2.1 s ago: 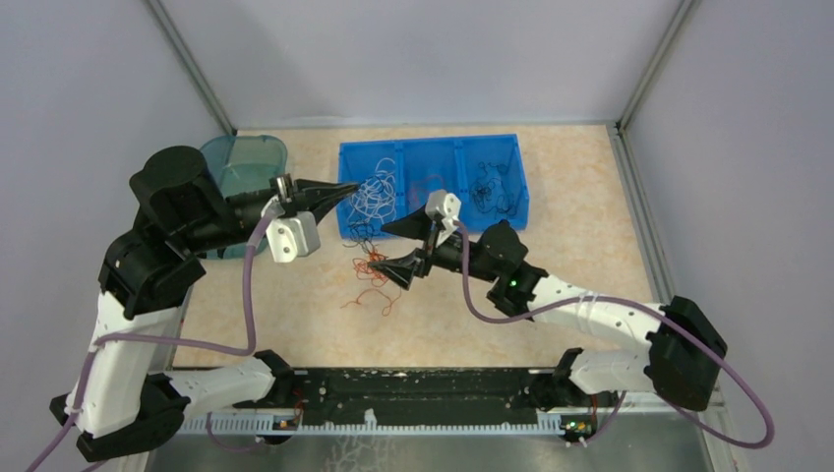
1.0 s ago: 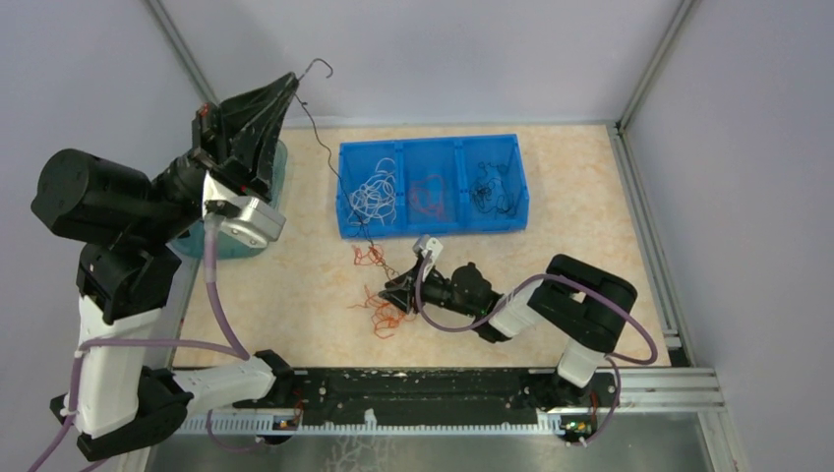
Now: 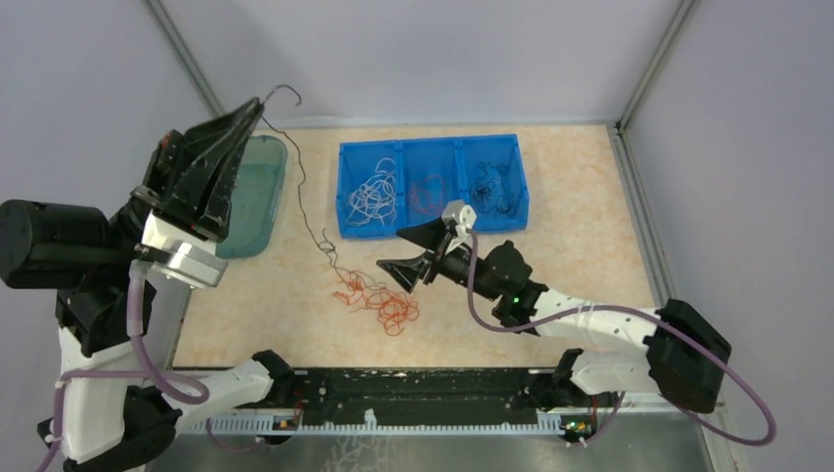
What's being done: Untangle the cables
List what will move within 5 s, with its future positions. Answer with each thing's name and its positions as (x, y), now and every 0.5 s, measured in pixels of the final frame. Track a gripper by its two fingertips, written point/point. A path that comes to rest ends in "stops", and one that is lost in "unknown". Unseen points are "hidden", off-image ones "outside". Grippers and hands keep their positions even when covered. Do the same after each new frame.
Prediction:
black cable: (310, 215) (365, 220) (362, 224) (363, 221) (361, 217) (328, 206) (315, 194) (300, 179) (271, 159) (272, 159) (267, 164)
orange cable: (369, 296) (390, 305) (390, 305) (390, 305) (389, 303) (382, 289) (375, 284) (365, 279) (343, 273) stops
orange cable: (392, 310) (392, 312) (392, 312) (392, 312) (392, 312) (391, 311) (388, 308) (383, 306) (367, 305) stops
robot's left gripper: (267, 99)/(267, 99) (347, 151)/(347, 151) (343, 155)/(343, 155) (339, 147)/(339, 147) (325, 124)/(325, 124) (294, 106)/(294, 106) (284, 93)/(284, 93) (226, 35)/(226, 35) (217, 30)/(217, 30) (215, 33)/(215, 33) (209, 43)/(209, 43)
robot's right gripper: (377, 260)/(395, 231) (364, 275)/(370, 248) (366, 271)/(375, 246) (377, 274)/(384, 261) (394, 283)/(409, 260) (401, 279)/(421, 255) (398, 320)/(408, 306) (414, 287)/(415, 286) (400, 297)/(417, 279) (371, 303)/(378, 295) (385, 306)/(395, 295)

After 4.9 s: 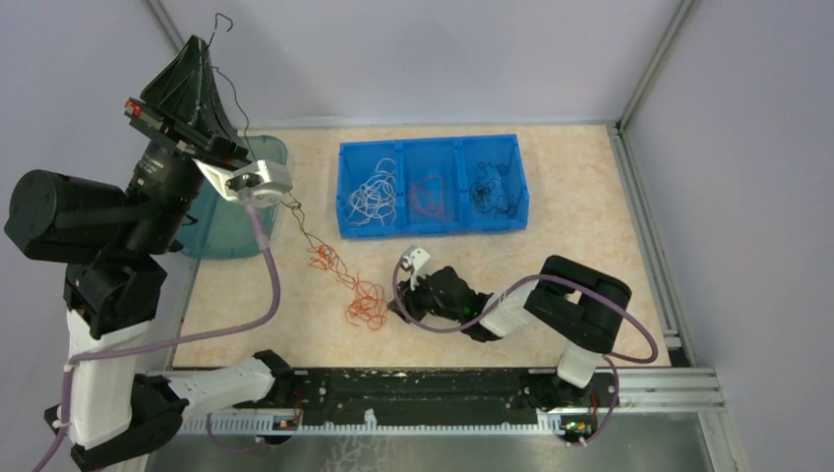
black cable: (265, 162) (285, 180) (287, 194) (311, 268) (366, 272) (366, 285) (357, 284) (355, 287) (357, 298) stops
orange cable: (341, 275) (347, 276) (347, 278) (352, 288) (420, 265) (424, 271) (412, 279) (404, 283) (399, 292) (397, 289) (396, 282)
orange cable: (366, 306) (366, 310) (370, 308) (382, 294) (446, 259) (437, 278) (427, 292) (415, 299) (408, 308) stops
robot's left gripper: (206, 38)/(206, 38) (236, 64)/(236, 64) (220, 72)/(220, 72) (261, 165)/(261, 165) (303, 263)/(301, 298) (343, 237)/(353, 283) (396, 227)/(403, 264) (409, 238)/(413, 268) (412, 257)/(412, 257) (407, 243)/(407, 243) (404, 232)/(404, 232)
robot's right gripper: (387, 304)/(394, 297) (368, 294)/(381, 279) (378, 285)/(381, 281) (401, 266)/(401, 265) (455, 190)/(456, 189) (425, 205)/(425, 205) (397, 227)/(397, 226) (391, 221)/(391, 221) (389, 224)/(389, 223) (409, 240)/(423, 205) (391, 261)/(397, 225)

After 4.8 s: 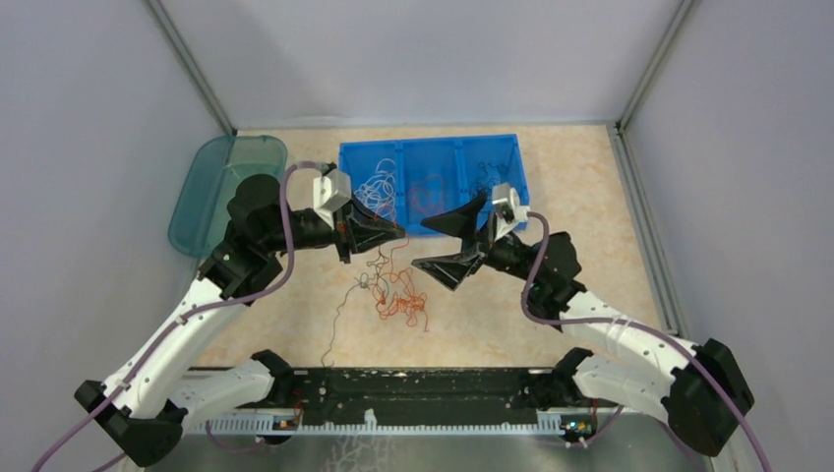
black cable: (357, 293) (358, 297) (364, 299) (366, 315) (364, 326) stops
orange cable: (396, 286) (397, 275) (395, 254) (374, 217) (355, 181) (280, 166) (247, 161) (302, 163) (325, 160) (290, 156) (250, 187)
robot's left gripper: (404, 231)/(404, 231) (404, 231)/(404, 231) (403, 218)/(403, 218) (361, 141)/(361, 141) (321, 85)/(321, 85) (217, 6)/(217, 6) outside (250, 38)/(250, 38) (252, 39)/(252, 39) (220, 11)/(220, 11) (210, 35)/(210, 35)
robot's right gripper: (412, 258)/(420, 221) (374, 251)/(382, 219) (362, 240)/(370, 221) (374, 260)/(381, 248) (381, 282)/(389, 271) (393, 280)/(395, 278) (390, 277)/(405, 260) (350, 249)/(359, 214) (361, 260)/(363, 253) (380, 282)/(382, 277) (376, 282)/(391, 256)

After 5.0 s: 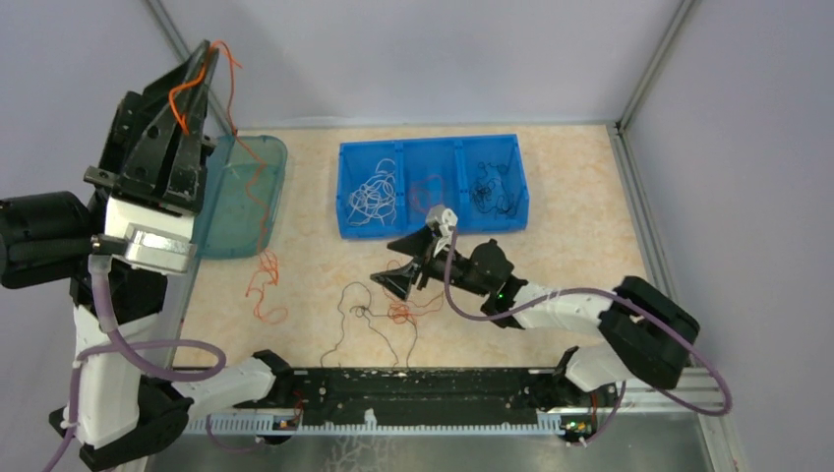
orange cable: (248, 190) (334, 186) (345, 227) (380, 258) (389, 261) (393, 268) (384, 260) (371, 245) (372, 249) (371, 254) (353, 248)
robot's left gripper: (217, 43)/(217, 43) (270, 66)/(270, 66) (312, 114)/(322, 127) (378, 204)/(385, 235) (372, 224)/(379, 266) (381, 235)/(386, 273) (387, 241)/(387, 241) (365, 194)/(365, 194) (368, 199)/(368, 199) (364, 191)/(364, 191) (363, 173)/(363, 173)
robot's right gripper: (370, 275)/(386, 245) (343, 251)/(349, 218) (353, 233)/(354, 232) (363, 231)/(364, 231) (369, 226)/(369, 225) (372, 225)/(372, 224) (377, 221)/(378, 219) (382, 236)/(386, 223) (377, 246)/(381, 231) (368, 247)/(368, 244) (346, 270)/(346, 264)

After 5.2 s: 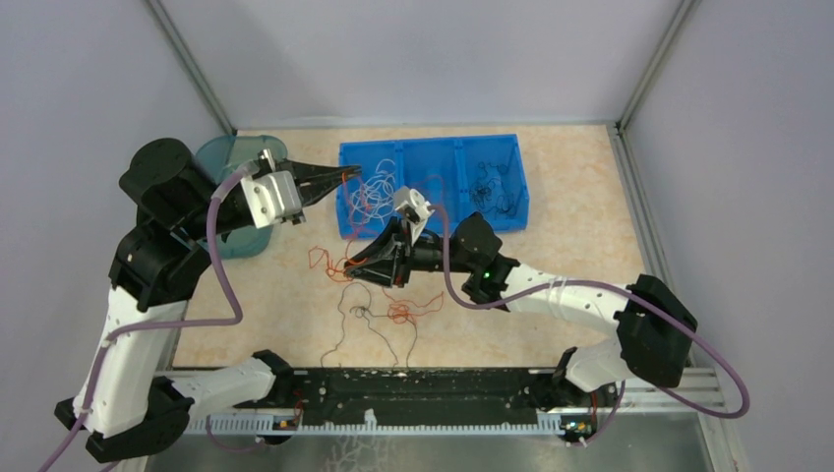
orange cable: (345, 241) (348, 223) (350, 217) (361, 220) (365, 215) (366, 214) (372, 236) (364, 210) (360, 184) (375, 170) (419, 176)
robot's left gripper: (361, 169)/(361, 169) (350, 144)/(350, 144) (330, 124)/(330, 124) (349, 156)/(349, 156) (351, 161)/(351, 161) (357, 165)/(357, 165) (365, 154)/(365, 154) (370, 138)/(370, 138) (356, 92)/(356, 92) (356, 71)/(356, 71) (411, 95)/(411, 95)
robot's right gripper: (343, 272)/(343, 266) (355, 285)/(355, 282) (379, 296)/(385, 271) (382, 281)/(385, 239) (374, 253)/(373, 219) (372, 256)/(360, 232) (354, 260)/(353, 258) (341, 273)/(340, 270) (357, 295)/(357, 292) (388, 281)/(390, 275) (438, 227)/(448, 223)

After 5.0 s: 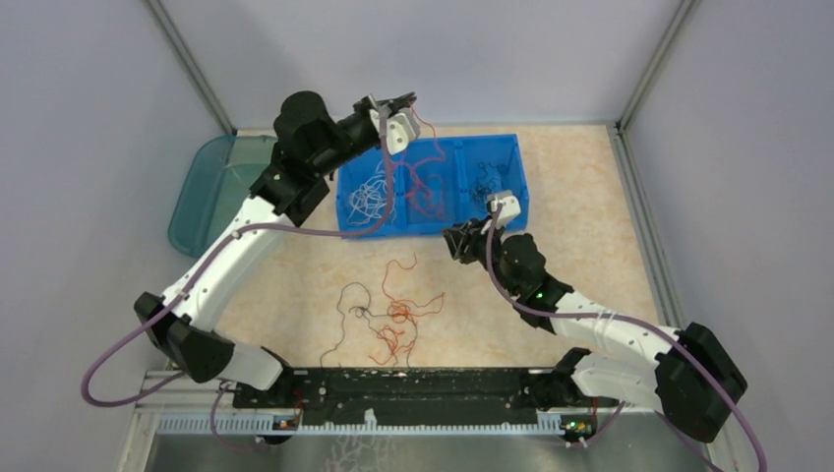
orange cable: (422, 176) (434, 186) (432, 194) stops
orange cable: (401, 314) (401, 314) (401, 314) (401, 314) (401, 314) (401, 314) (401, 314) (401, 314) (402, 316) (397, 303) (392, 291)
robot's left gripper: (414, 95)/(414, 95) (437, 114)/(437, 114) (429, 130)/(429, 130) (424, 132)/(428, 158) (357, 106)/(375, 145) (317, 170)/(337, 202) (319, 172)/(337, 208) (320, 172)/(337, 209) (324, 178)/(340, 215) (349, 203)/(359, 243) (386, 208)/(392, 241)
robot's right gripper: (443, 227)/(453, 224) (485, 220)/(496, 221) (492, 219)/(502, 220) (485, 215)/(501, 215) (421, 260)/(435, 243) (396, 308)/(401, 292) (401, 295)/(402, 293) (405, 301)/(408, 295) (410, 278)/(411, 278) (392, 213)/(392, 213) (379, 196)/(379, 196)

